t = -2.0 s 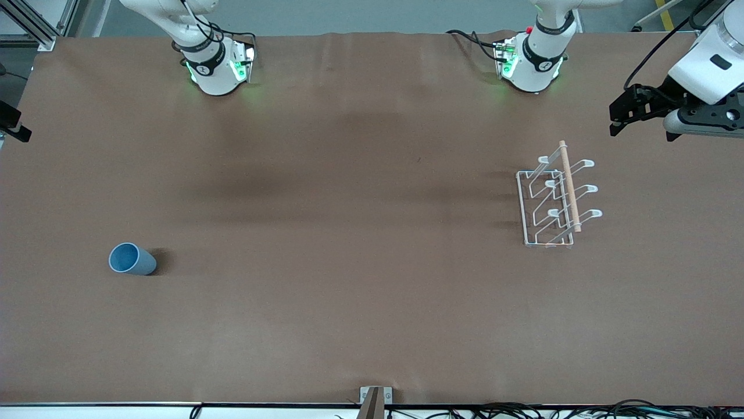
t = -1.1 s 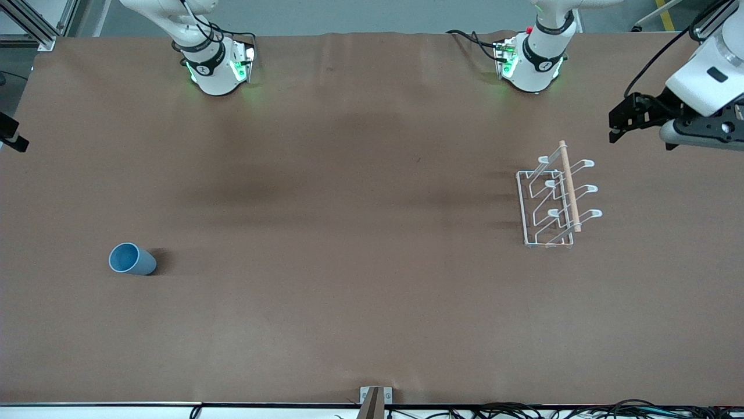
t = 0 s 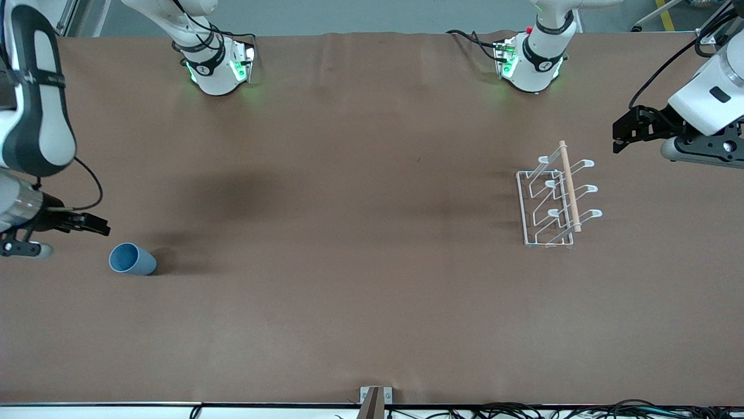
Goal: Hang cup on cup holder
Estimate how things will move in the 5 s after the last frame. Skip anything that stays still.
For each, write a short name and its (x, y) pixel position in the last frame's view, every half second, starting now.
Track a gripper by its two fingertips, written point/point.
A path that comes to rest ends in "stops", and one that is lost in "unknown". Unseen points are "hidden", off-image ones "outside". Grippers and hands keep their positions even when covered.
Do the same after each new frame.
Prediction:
blue cup: (133, 258) (133, 258) (133, 258) (130, 255) (153, 236) (229, 200) (282, 175) (316, 161) (330, 155) stops
robot's left gripper: (617, 150)/(669, 157) (615, 151)/(666, 157) (614, 152)/(666, 158) (613, 154)/(664, 160) (613, 154)/(664, 160) (588, 147)/(638, 160) (502, 147)/(547, 170) (418, 147)/(453, 176) (368, 125)/(396, 160) (343, 122)/(364, 159) (332, 131)/(349, 169)
robot's right gripper: (69, 229)/(105, 232) (89, 246)/(120, 249) (106, 253)/(126, 255) (113, 258)/(114, 258) (133, 236)/(134, 236) (214, 201)/(215, 201) (267, 180)/(268, 179) (301, 165)/(301, 164) (317, 159)/(317, 158) stops

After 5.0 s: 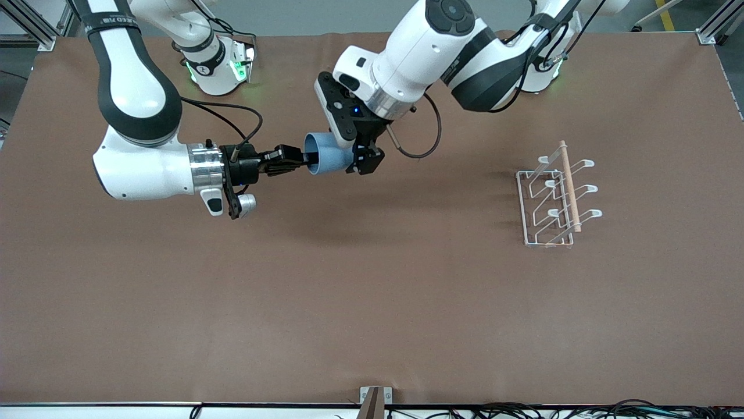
blue cup: (334, 152) (334, 153) (342, 160) (423, 187) (507, 205) (565, 218) (582, 218) (581, 213) (577, 212) (570, 213) (549, 218)
robot's left gripper: (332, 132)/(348, 171) (329, 139)/(341, 173) (336, 147)/(346, 178) (423, 172)/(437, 203) (509, 188)/(522, 217) (580, 205)/(589, 237) (594, 203)/(598, 234) (591, 199)/(593, 229) (582, 199)/(584, 229) (576, 201)/(578, 230) (567, 200)/(569, 235)
robot's right gripper: (319, 157)/(320, 157) (319, 158)/(319, 157) (321, 161)/(323, 159) (295, 174)/(305, 166) (202, 205)/(224, 199) (107, 218)/(142, 212) (59, 196)/(103, 187) (30, 165)/(80, 158) (18, 139)/(73, 134) (17, 143)/(71, 139) (8, 149)/(64, 146)

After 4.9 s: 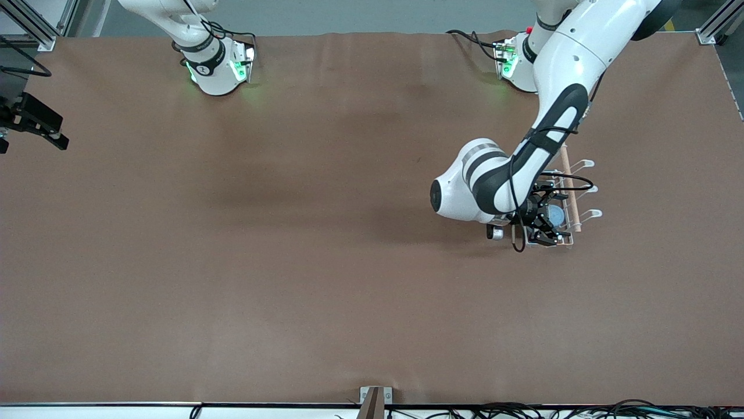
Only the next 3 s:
robot's left gripper: (567, 199)/(570, 234) (569, 203)/(581, 239) (546, 184)/(591, 200) (546, 168)/(602, 174) (612, 134)/(670, 136) (618, 125)/(672, 125) (618, 121)/(672, 121)
robot's right gripper: (8, 148)/(64, 145) (23, 156)/(76, 155) (36, 164)/(87, 164) (23, 170)/(74, 171) (16, 172)/(67, 174) stops

